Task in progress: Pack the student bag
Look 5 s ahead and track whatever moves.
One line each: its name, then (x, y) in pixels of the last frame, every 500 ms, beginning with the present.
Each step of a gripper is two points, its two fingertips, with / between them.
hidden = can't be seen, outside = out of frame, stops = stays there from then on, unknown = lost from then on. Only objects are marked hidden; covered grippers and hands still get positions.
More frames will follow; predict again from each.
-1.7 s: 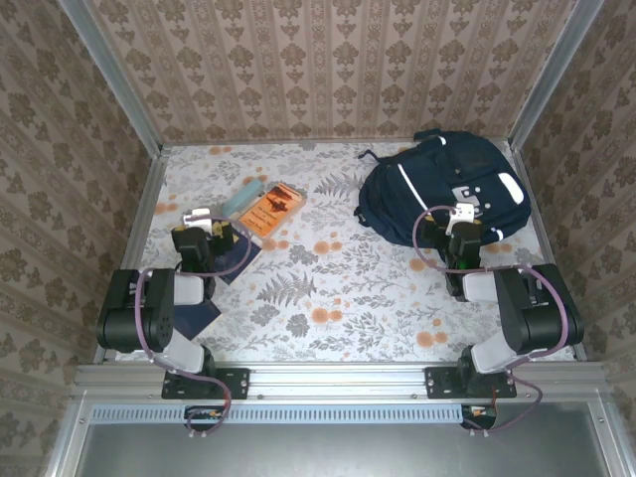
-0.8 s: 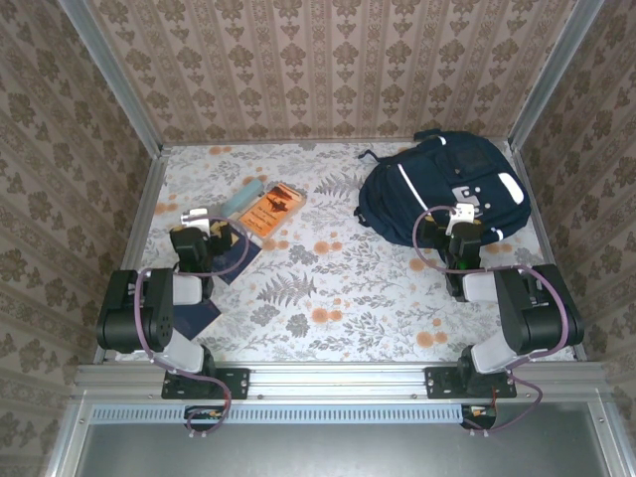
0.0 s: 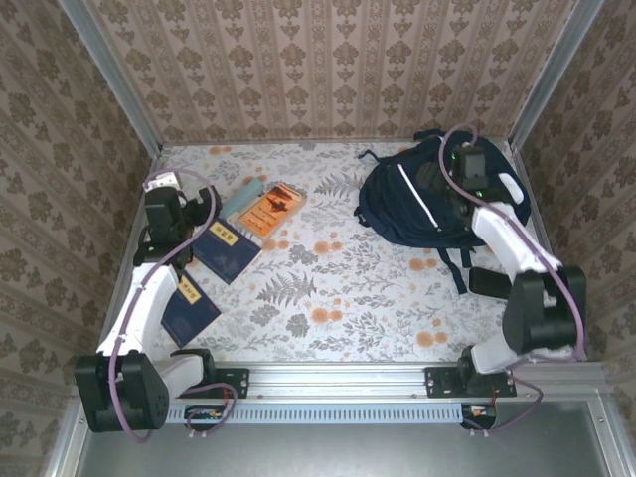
navy backpack: (443, 190) (443, 190) (416, 207) (375, 235) (374, 234) (364, 227) (350, 217) (350, 217) (348, 216) (343, 211) (336, 203)
orange book: (271, 210) (271, 210) (271, 210) (271, 210) (271, 210) hidden (261, 210) stops
left gripper: (214, 191)/(210, 195) (230, 198)/(231, 206) (247, 200)/(249, 211) (269, 201)/(271, 211) (325, 206)/(325, 216) (352, 215)/(350, 226) (378, 235)/(371, 246) (387, 251)/(377, 261) (383, 249)/(375, 258) (366, 234)/(362, 238) (339, 208)/(335, 211)
right gripper: (420, 173)/(420, 182) (382, 172)/(385, 179) (352, 192)/(363, 202) (342, 226)/(364, 242) (409, 222)/(429, 245) (400, 214)/(420, 236) (405, 207)/(418, 222) (433, 219)/(439, 228) (430, 219)/(435, 229) (415, 218)/(418, 230) (394, 214)/(395, 227)

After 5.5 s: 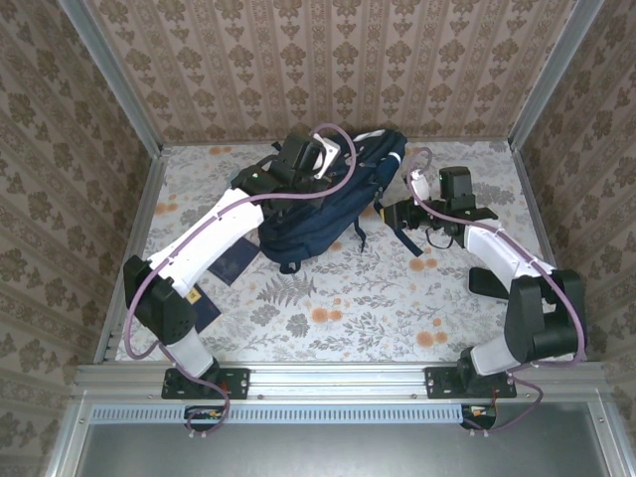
navy backpack: (328, 198) (328, 197) (328, 198) (330, 203) (337, 202) (345, 203) stops
left gripper: (323, 198)/(319, 201) (320, 197)/(316, 200) (322, 197)/(318, 200) (332, 198)/(328, 201) (345, 191)/(340, 203) (358, 207)/(349, 219) (360, 219)/(350, 229) (360, 229)/(349, 237) (365, 242)/(352, 249) (367, 245)/(355, 250) (364, 239)/(359, 242)
right gripper: (383, 210)/(386, 224) (375, 202)/(380, 218) (366, 208)/(373, 223) (351, 233)/(358, 246) (373, 230)/(377, 243) (389, 229)/(391, 241) (394, 231)/(396, 243) (397, 234)/(398, 246) (407, 232)/(405, 243) (412, 229)/(409, 241) (414, 230)/(411, 242)

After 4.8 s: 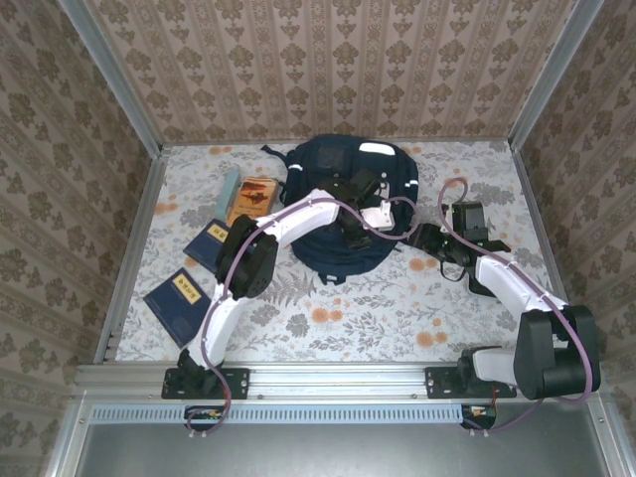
navy backpack: (349, 205) (346, 199) (344, 197) (343, 197) (342, 197) (341, 198) (341, 198) (340, 198) (339, 199) (335, 199) (323, 198)
left gripper: (366, 245)/(357, 248) (359, 225)/(355, 227) (352, 205)/(349, 207) (352, 202)/(348, 204) (352, 202)/(348, 204) (352, 202)/(348, 204) (351, 199)/(347, 201) (350, 199)/(346, 201) (349, 197)/(345, 199) (345, 199)/(341, 203) (331, 213)/(329, 227)
right gripper: (412, 230)/(409, 241) (408, 224)/(406, 237) (395, 216)/(394, 230) (383, 224)/(385, 236) (380, 219)/(384, 232) (376, 231)/(379, 240) (357, 240)/(360, 248) (386, 217)/(382, 228) (378, 205)/(392, 227) (368, 206)/(381, 223) (341, 207)/(350, 218)

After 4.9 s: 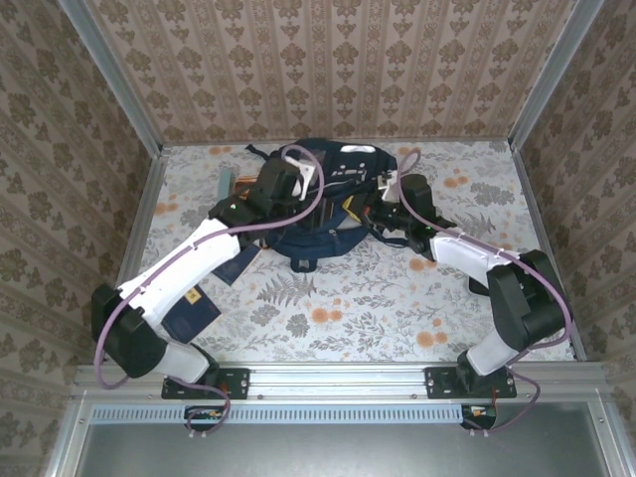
left gripper: (332, 207)/(329, 221) (329, 240)/(327, 252) (321, 243)/(319, 255) (319, 246)/(317, 257) (325, 247)/(323, 258) (329, 246)/(328, 257) (323, 246)/(323, 254) (323, 247)/(323, 253) (313, 247)/(313, 252) (296, 245)/(296, 250) (295, 244)/(295, 248)
right gripper: (344, 205)/(354, 217) (328, 214)/(334, 222) (326, 216)/(331, 223) (326, 216)/(331, 223) (328, 215)/(332, 222) (330, 214)/(334, 221) (329, 214)/(333, 221) (329, 215)/(333, 222) (329, 218)/(334, 225) (351, 223)/(356, 230) (371, 223)/(377, 231)

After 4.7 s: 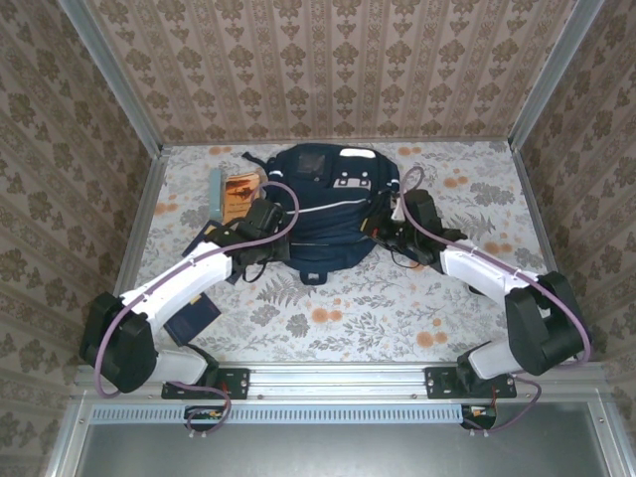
navy backpack: (329, 206) (337, 207) (345, 208) (351, 209) (350, 208) (349, 207) (347, 205) stops
left gripper: (289, 244)/(289, 248) (298, 243)/(298, 248) (307, 242)/(307, 248) (312, 242)/(312, 248) (302, 243)/(302, 253) (296, 244)/(296, 254) (301, 246)/(301, 256) (316, 248)/(314, 258) (323, 251)/(320, 261) stops
right gripper: (362, 225)/(368, 233) (378, 221)/(384, 230) (394, 218)/(400, 227) (396, 218)/(406, 229) (349, 226)/(370, 249) (334, 228)/(350, 248) (337, 223)/(346, 234) (339, 213)/(346, 222) (338, 210)/(345, 219) stops

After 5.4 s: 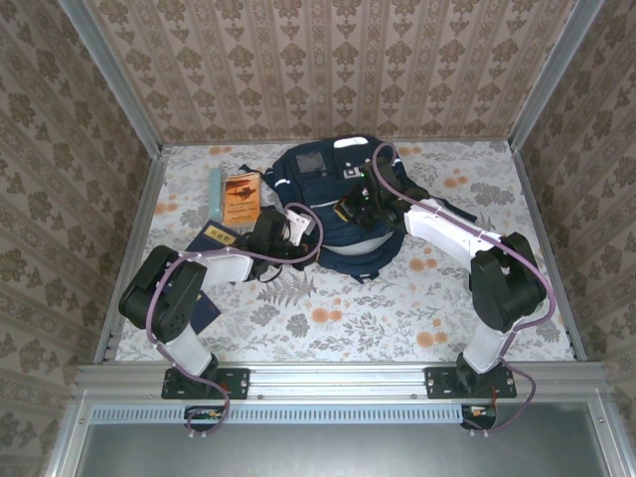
navy backpack: (343, 204) (343, 203) (327, 191) stops
navy notebook with yellow label: (222, 251) (222, 251) (222, 251) (228, 253) (261, 280) (269, 286) (269, 286) (269, 286) (268, 284) (268, 278) (269, 273)
left gripper: (317, 253)/(315, 258) (301, 243)/(300, 250) (254, 228)/(256, 236) (255, 237)/(252, 246) (282, 266)/(278, 274) (254, 259)/(257, 268) (250, 274)/(245, 286) (256, 282)/(240, 299) (259, 282)/(242, 300) (260, 277)/(247, 292) (258, 275)/(249, 286)
right gripper: (336, 208)/(343, 217) (337, 208)/(344, 217) (313, 206)/(335, 222) (319, 196)/(325, 209) (316, 208)/(319, 221) (279, 243)/(283, 256) (276, 259)/(280, 274) (280, 258)/(283, 275) (280, 256)/(283, 274) (283, 251)/(286, 270) (285, 248)/(286, 267)

